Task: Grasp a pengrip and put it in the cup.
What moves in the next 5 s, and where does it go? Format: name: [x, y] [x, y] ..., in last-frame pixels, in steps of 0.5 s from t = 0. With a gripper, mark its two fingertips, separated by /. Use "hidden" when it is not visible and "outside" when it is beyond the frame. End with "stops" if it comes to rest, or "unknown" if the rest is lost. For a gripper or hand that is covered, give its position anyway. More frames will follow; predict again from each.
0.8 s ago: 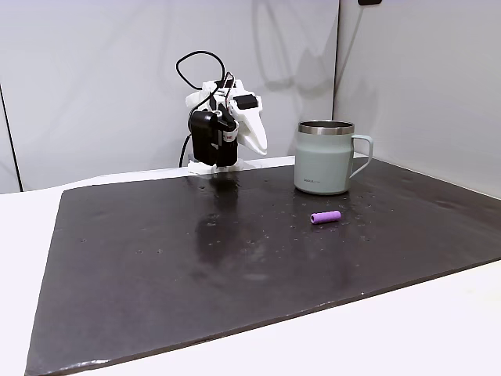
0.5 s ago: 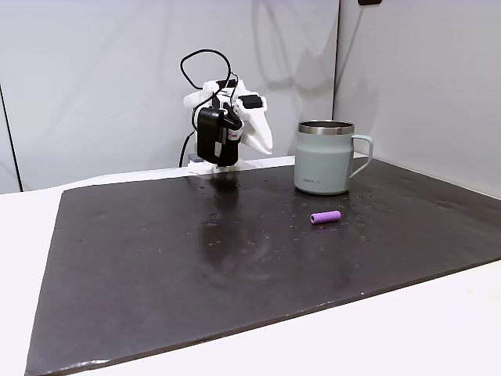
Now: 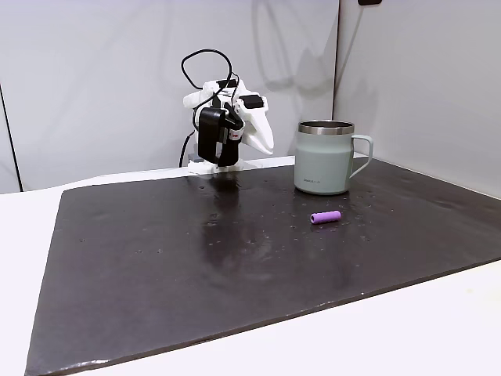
purple pen grip: [326, 217] [326, 217] [326, 217] [326, 217] [326, 217] [324, 216] [318, 196] [315, 114] [320, 89] [326, 97] hidden
white robot gripper: [272, 154]/[272, 149] [281, 117]/[287, 104] [292, 94]/[303, 76] [304, 130]/[323, 119] [310, 185]/[331, 188] [315, 209]/[334, 216] [313, 196]/[319, 199] [310, 116]/[316, 116] [314, 92]/[323, 90] [321, 101]/[339, 96] [323, 104]/[361, 91]

